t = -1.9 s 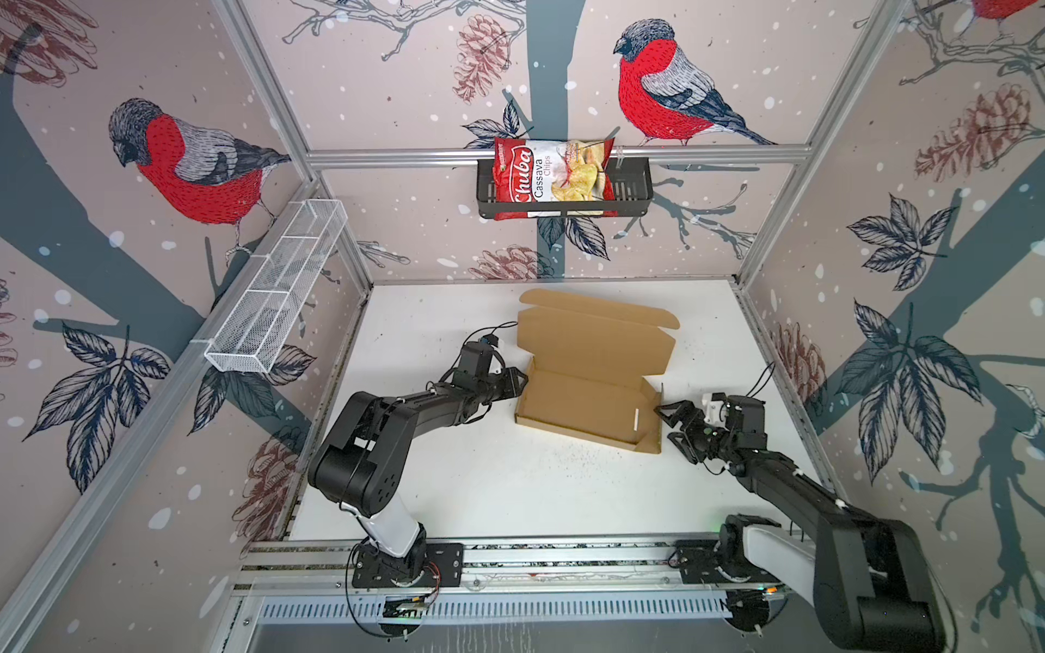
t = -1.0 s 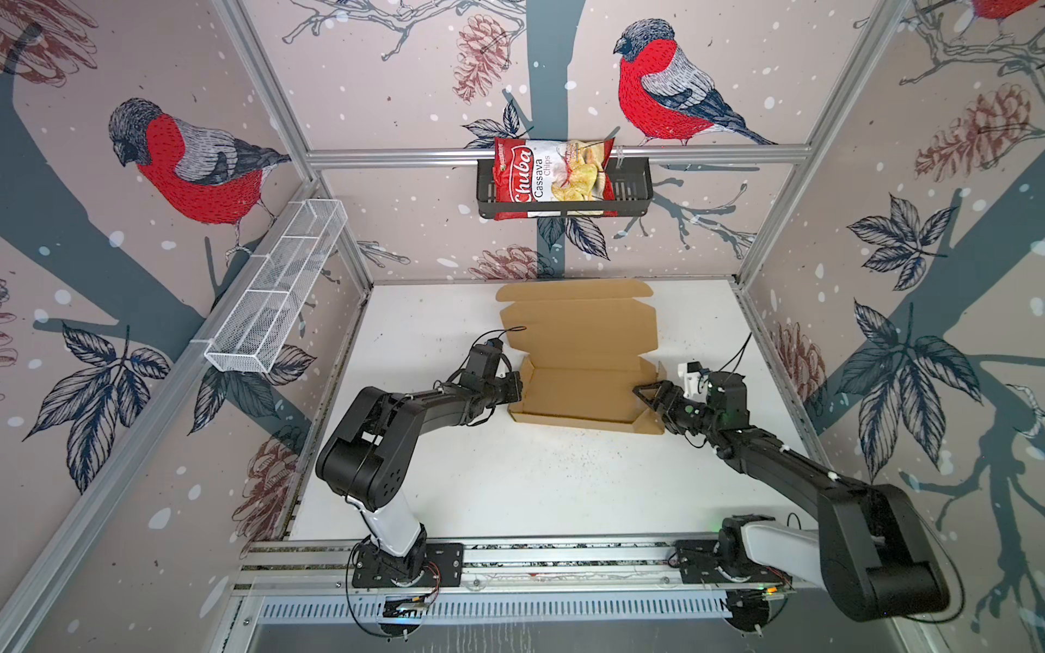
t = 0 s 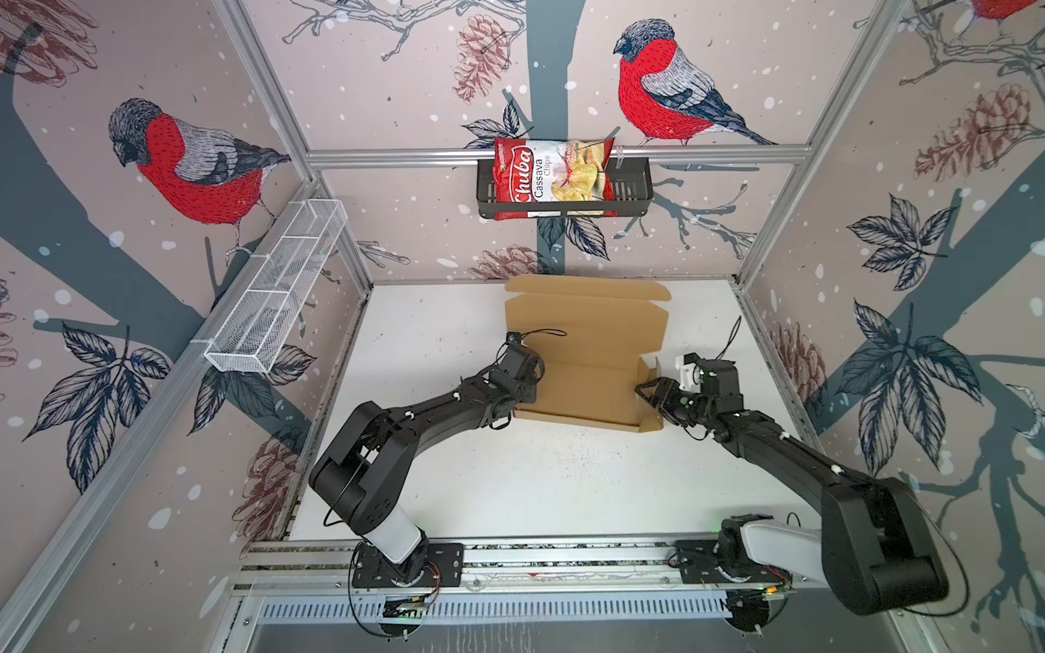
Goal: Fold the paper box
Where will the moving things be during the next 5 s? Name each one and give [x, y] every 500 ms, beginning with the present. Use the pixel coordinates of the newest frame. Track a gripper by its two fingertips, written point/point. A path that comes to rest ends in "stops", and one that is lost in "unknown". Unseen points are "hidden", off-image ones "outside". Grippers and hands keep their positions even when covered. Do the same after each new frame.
robot's left gripper: [520, 379]/[522, 379] [518, 386]/[520, 386] [514, 390]/[516, 390] [513, 392]/[515, 392] [512, 393]/[514, 393] [512, 393]/[514, 393] [512, 392]/[514, 393] [512, 390]/[514, 390] [516, 384]/[518, 384] [512, 394]/[514, 394] [510, 399]/[512, 398]
robot's right gripper: [636, 388]/[648, 399] [623, 388]/[643, 398] [639, 382]/[651, 398] [672, 390]/[679, 403] [653, 401]/[659, 408] [636, 392]/[639, 400] [626, 386]/[635, 396] [622, 396]/[632, 401] [630, 395]/[634, 395] [625, 398]/[635, 398] [617, 394]/[638, 397]

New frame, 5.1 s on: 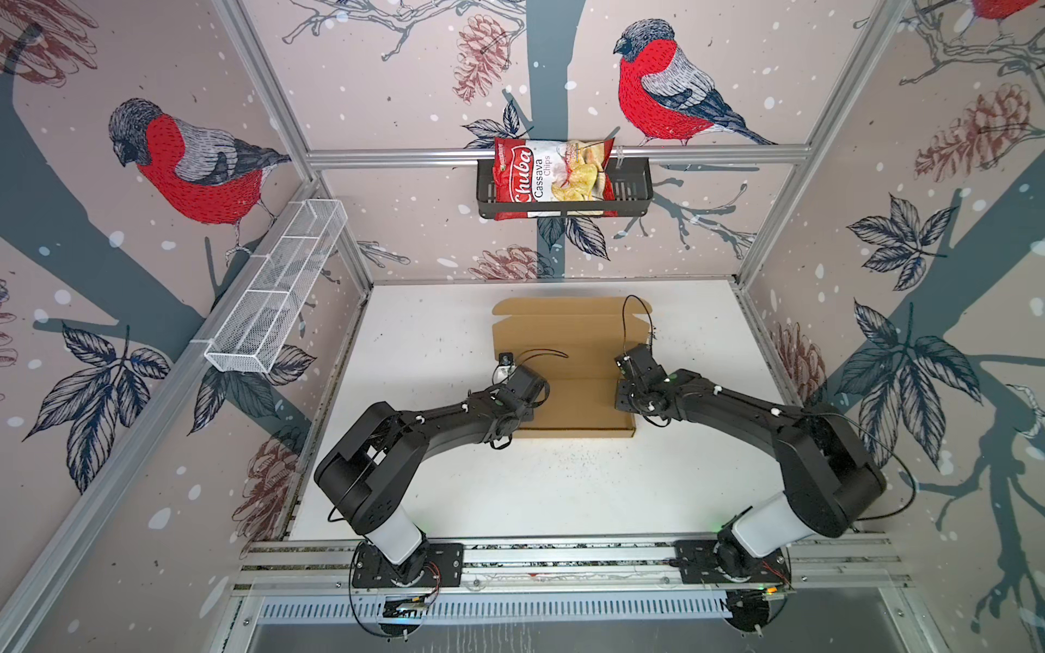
robot's left gripper: [510, 398]/[512, 398] [512, 395]/[514, 395] [509, 396]/[511, 396] [500, 395]/[516, 394] [480, 366]/[510, 365] [475, 340]/[500, 348] [493, 323]/[512, 336] [503, 332]/[509, 337] stops
robot's right gripper: [620, 396]/[638, 399] [629, 396]/[632, 396] [626, 392]/[643, 393] [626, 385]/[652, 389] [651, 339]/[677, 339] [651, 331]/[676, 319] [639, 332]/[657, 315] [632, 336]/[640, 326] [630, 335]/[633, 332] [631, 339]/[632, 338] [624, 339]/[625, 339]

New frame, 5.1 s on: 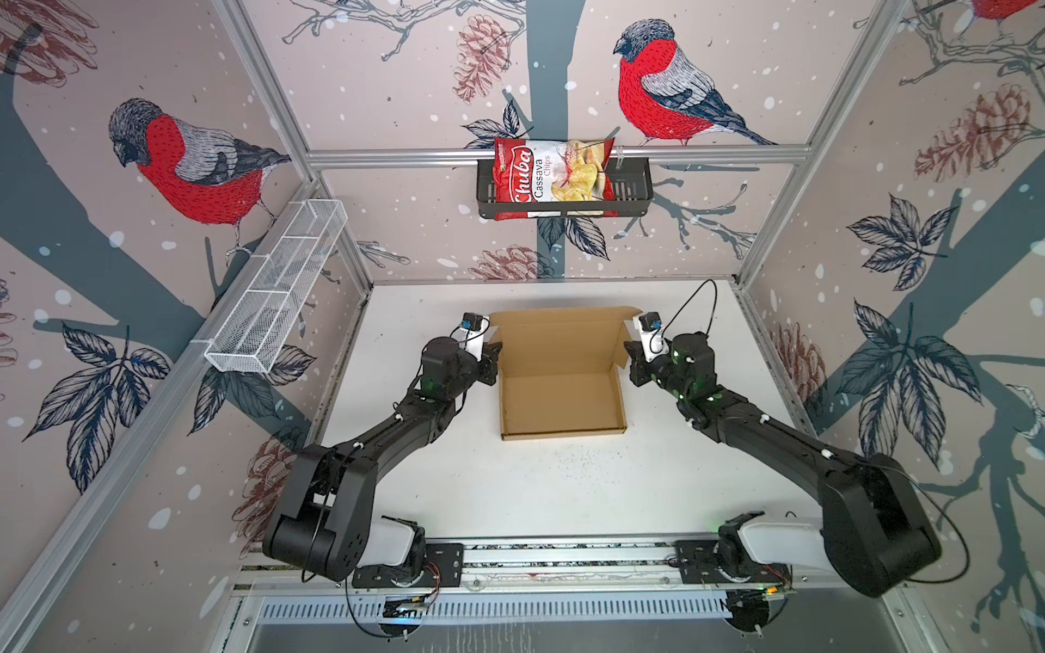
brown cardboard box: [562, 371] [565, 385] [568, 387] [572, 389] [567, 384] [567, 387] [560, 387] [560, 389] [564, 400] [565, 409] [564, 417]
robot's left gripper: [500, 343]/[501, 343] [500, 353]/[506, 355] [499, 359]/[504, 360] [494, 367]/[503, 369] [506, 366]/[510, 368] [505, 368]/[507, 369] [506, 367]/[508, 367] [505, 375]/[507, 376] [504, 388]/[505, 388] [504, 392]/[505, 393] [503, 396]/[506, 397]
robot's right gripper: [625, 344]/[625, 344] [630, 359]/[630, 359] [629, 358]/[630, 357] [633, 358]/[634, 357] [631, 359]/[632, 359] [630, 368]/[631, 368] [620, 369]/[621, 368] [619, 385]/[620, 384] [624, 393]/[626, 393] [619, 386]/[625, 384] [623, 392]/[642, 386]

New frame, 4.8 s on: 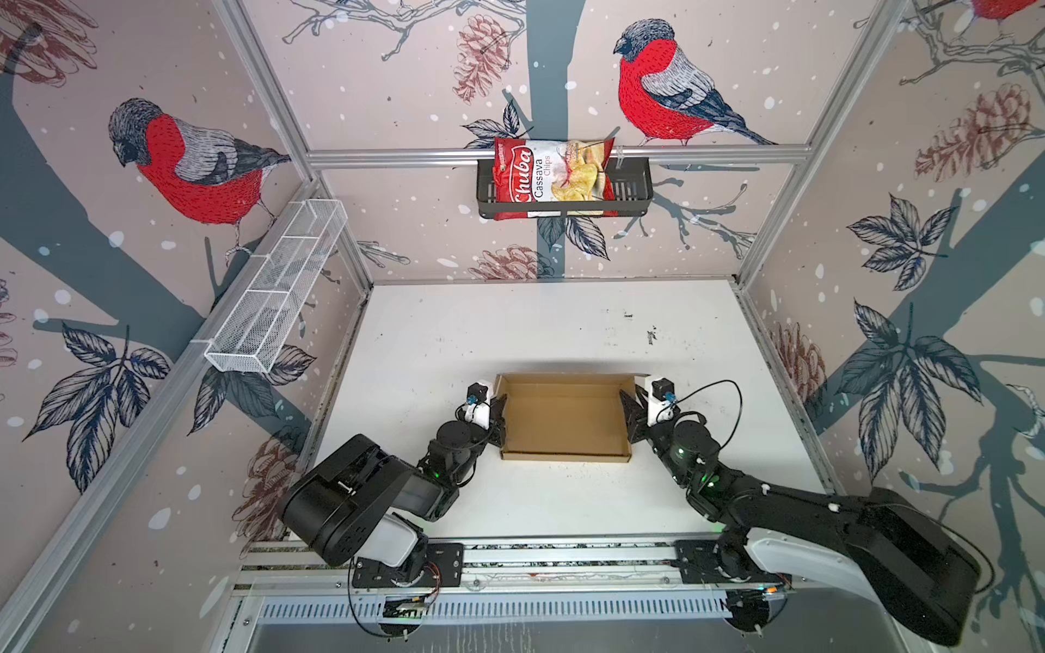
robot's left gripper: [503, 396]/[505, 397] [502, 397]/[504, 398] [497, 397]/[500, 398] [497, 397]/[500, 398] [496, 398]/[499, 399] [493, 399]/[498, 400] [483, 395]/[496, 399] [451, 371]/[468, 371] [516, 351]/[531, 355] [529, 394]/[541, 397] [528, 390]/[540, 393]
robot's right gripper: [621, 391]/[635, 387] [624, 397]/[648, 388] [628, 399]/[653, 387] [599, 365]/[626, 345] [562, 389]/[578, 361] [571, 398]/[575, 386] [577, 393]/[579, 387] [576, 412]/[579, 401] [566, 443]/[578, 410] [571, 425]/[590, 398] [617, 390]/[634, 393]

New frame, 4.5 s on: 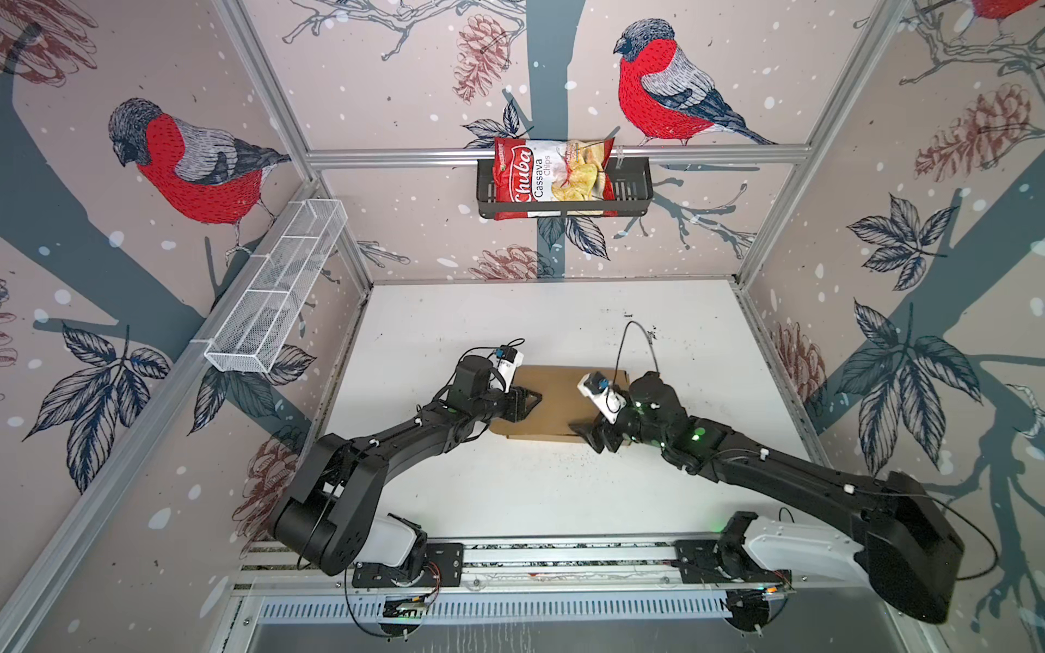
robot's left gripper: [529, 394]/[541, 397] [528, 390]/[540, 393] [527, 389]/[540, 393] [526, 389]/[539, 393] [524, 391]/[536, 395] [524, 394]/[537, 398] [523, 397]/[535, 400] [523, 398]/[535, 401] [524, 402]/[533, 405] [496, 384]/[517, 385] [498, 419]/[514, 416]
robot's right gripper: [571, 425]/[590, 398] [617, 390]/[634, 393] [617, 393]/[633, 400] [610, 399]/[621, 405] [611, 399]/[631, 409] [608, 409]/[627, 419] [607, 417]/[618, 423] [619, 395]/[642, 403] [613, 420]/[630, 424] [611, 411]/[631, 416] [605, 417]/[619, 420]

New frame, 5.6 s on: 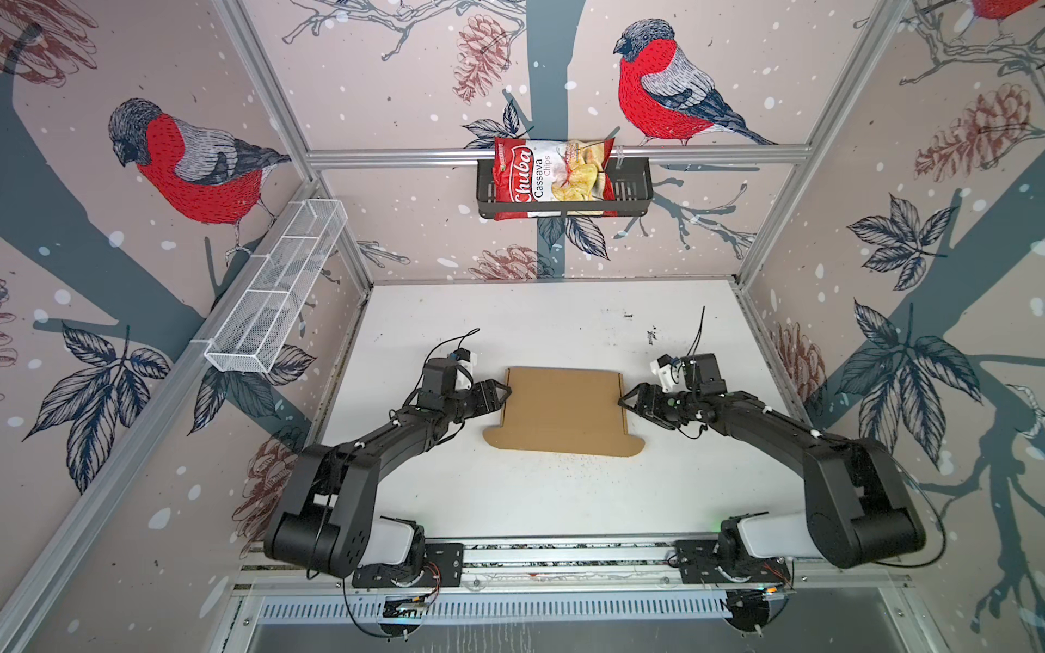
brown cardboard box: [563, 411] [563, 411] [558, 403] [555, 400] [554, 393] [555, 381] [555, 376] [554, 380] [554, 379] [557, 375] [558, 369]
robot's left gripper: [491, 396]/[509, 390] [499, 402]/[511, 397] [499, 398]/[507, 394] [498, 395]/[506, 391] [487, 375]/[503, 369] [514, 365]/[539, 388] [525, 380]/[537, 422] [526, 377]/[529, 408] [532, 376]/[534, 398] [536, 367]/[540, 394] [541, 353]/[544, 378]
robot's right gripper: [619, 402]/[639, 413] [617, 412]/[637, 423] [610, 413]/[627, 425] [592, 408]/[605, 418] [601, 396]/[607, 404] [604, 382]/[608, 396] [606, 379]/[609, 395] [606, 388]/[609, 406] [624, 371]/[627, 397] [649, 334]/[673, 347] [668, 327]/[698, 329]

